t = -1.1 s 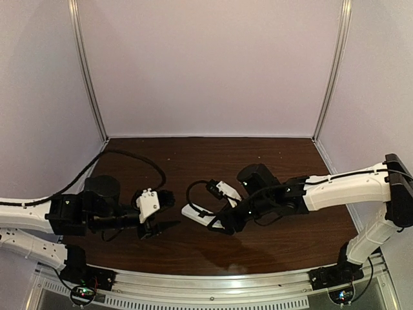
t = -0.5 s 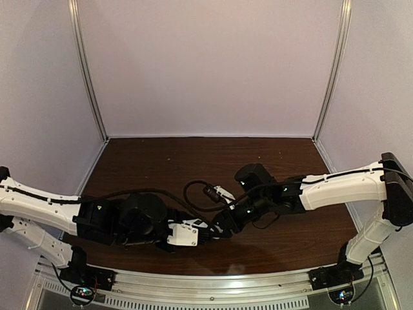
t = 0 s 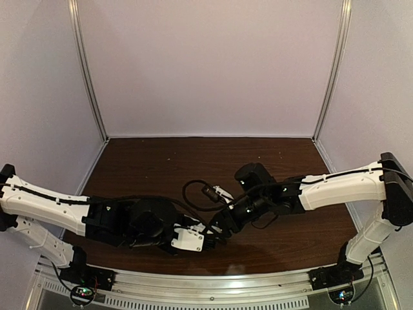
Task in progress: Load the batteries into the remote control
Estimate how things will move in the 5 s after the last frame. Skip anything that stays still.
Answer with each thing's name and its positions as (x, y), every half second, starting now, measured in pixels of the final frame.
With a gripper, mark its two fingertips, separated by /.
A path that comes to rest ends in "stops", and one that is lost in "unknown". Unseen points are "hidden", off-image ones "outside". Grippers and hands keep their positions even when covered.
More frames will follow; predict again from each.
white and red remote control: (200, 228) (199, 229) (198, 218) (195, 199) (202, 201) (204, 208) (202, 209) (201, 210) stops
robot's left gripper: (197, 222)/(195, 235) (197, 226)/(196, 232) (194, 215)/(194, 222) (191, 193)/(194, 196) (200, 198)/(203, 199) (201, 206)/(204, 206) (200, 204)/(204, 204) (194, 207)/(200, 207) (185, 203)/(202, 205) (151, 160)/(172, 161) (133, 192)/(153, 192)
robot's right gripper: (203, 234)/(210, 229) (203, 236)/(209, 231) (225, 181)/(237, 179) (242, 169)/(255, 167) (242, 177)/(256, 175) (242, 179)/(256, 177) (241, 179)/(255, 177) (241, 180)/(255, 178) (241, 182)/(255, 180) (243, 187)/(259, 185) (249, 203)/(265, 202)

